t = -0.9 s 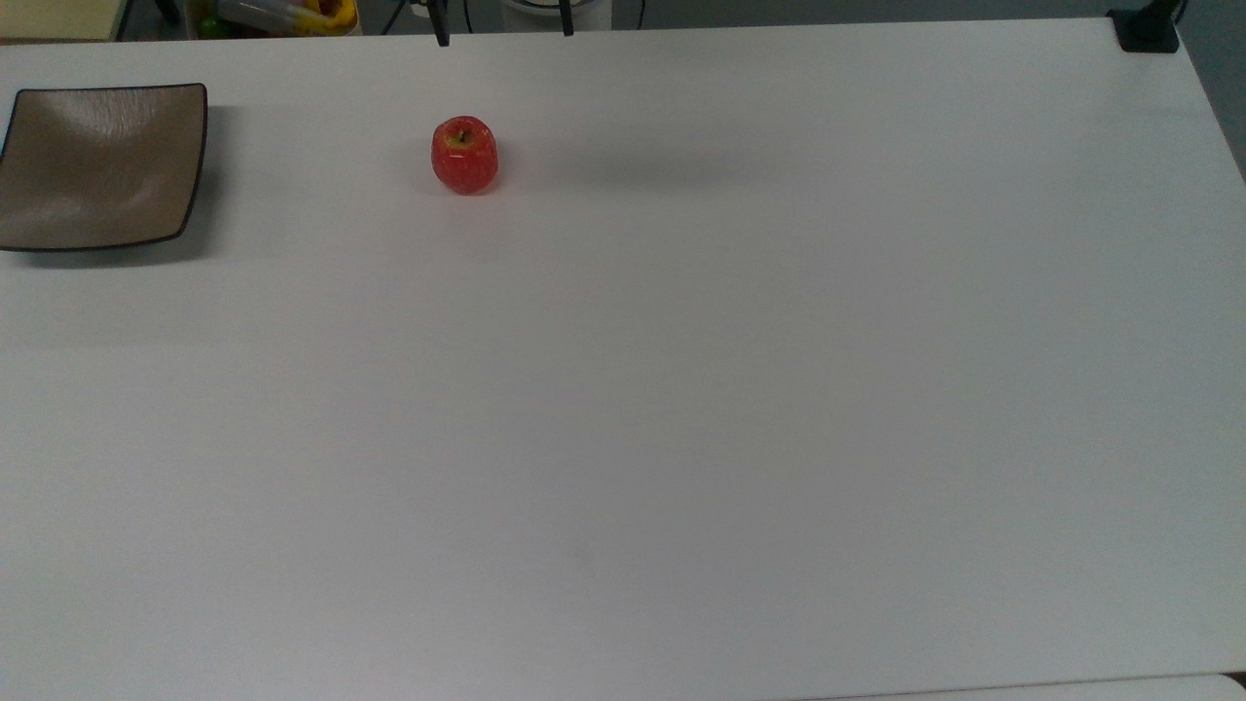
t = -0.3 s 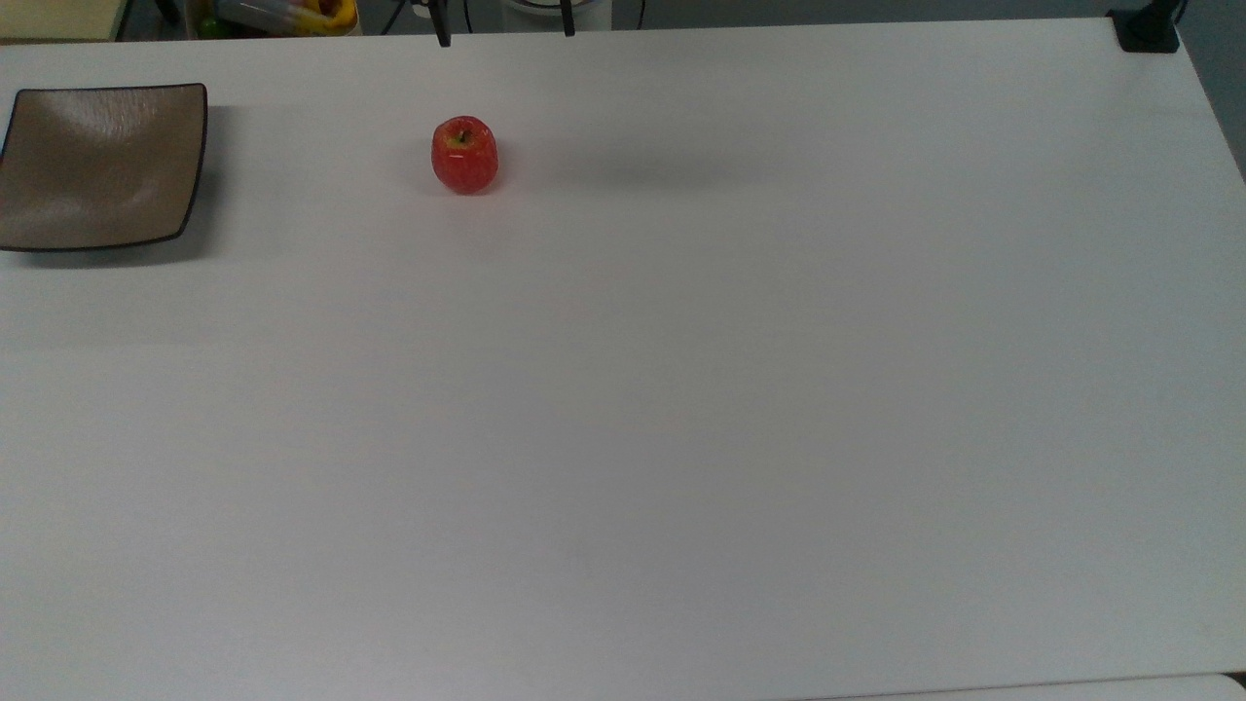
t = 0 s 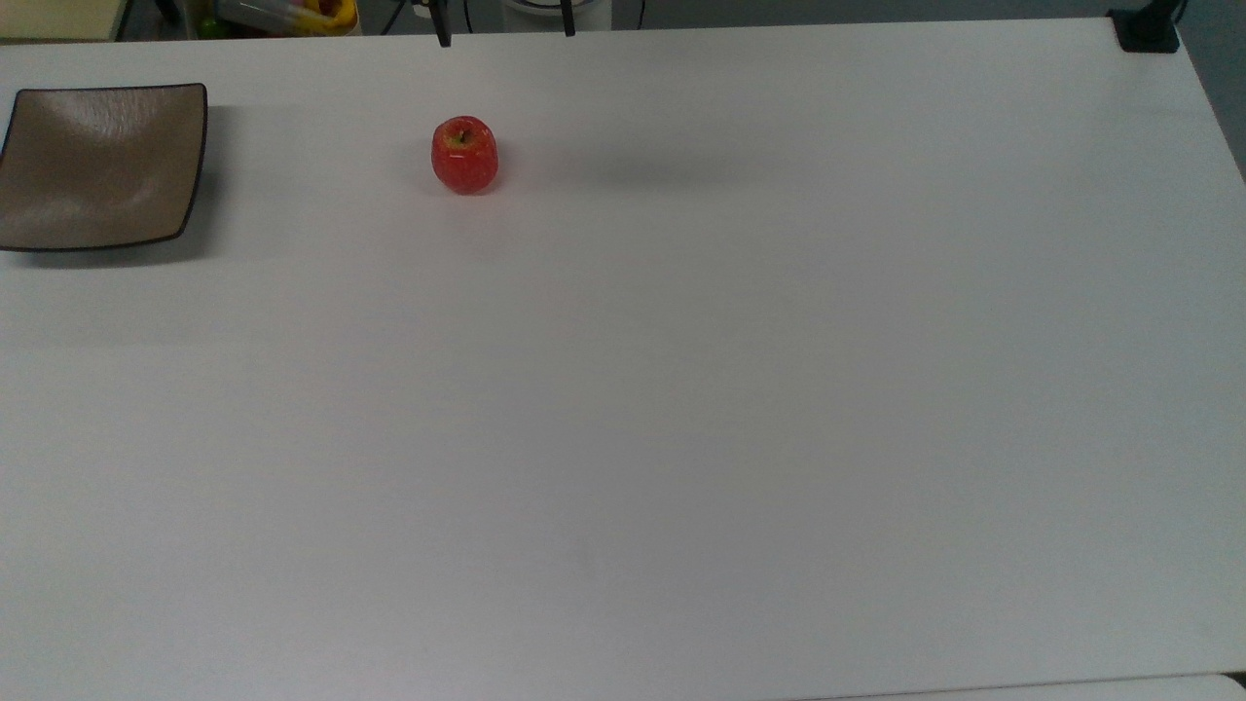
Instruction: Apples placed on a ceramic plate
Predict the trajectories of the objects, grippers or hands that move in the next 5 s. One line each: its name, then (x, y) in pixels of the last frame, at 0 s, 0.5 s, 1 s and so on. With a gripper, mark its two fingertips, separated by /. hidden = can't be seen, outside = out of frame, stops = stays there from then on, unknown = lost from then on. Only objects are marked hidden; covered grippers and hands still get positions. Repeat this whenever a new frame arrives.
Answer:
red apple: (465, 156) (465, 156) (465, 156) (465, 156) (465, 156) (465, 156) (465, 156) (465, 156) (464, 157) (457, 147) (461, 93)
black two-finger gripper: (446, 45)/(570, 35) (446, 47)/(570, 37) outside outside (466, 62)/(558, 40) (431, 107)/(518, 91) (423, 157)/(507, 142) (424, 166)/(503, 151) (427, 169)/(496, 155) (420, 160)/(491, 146) (420, 104)/(504, 93)

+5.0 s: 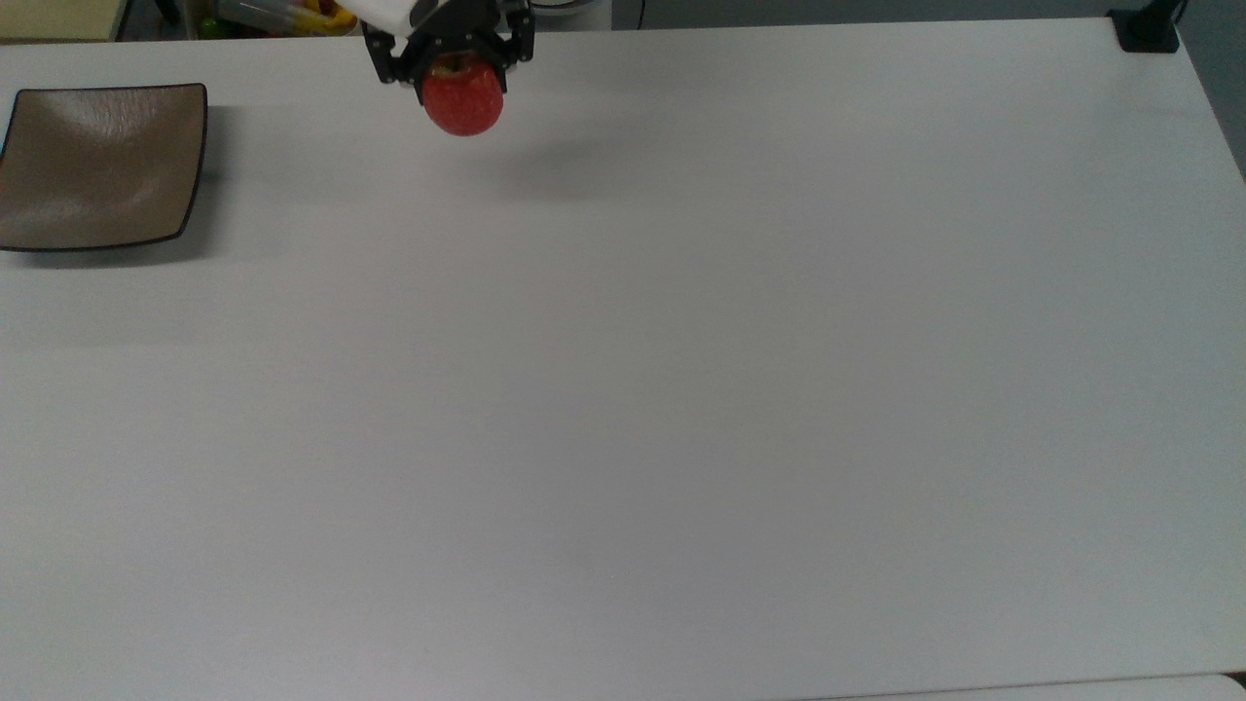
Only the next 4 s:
red apple: (461, 92) (414, 9) (228, 0) (130, 106) (111, 147) (110, 163) stops
black two-finger gripper: (421, 103)/(504, 92) outside outside (76, 123)/(171, 117) (69, 154)/(157, 147) (69, 169)/(153, 163) (64, 173)/(157, 161) (56, 119)/(165, 111) outside

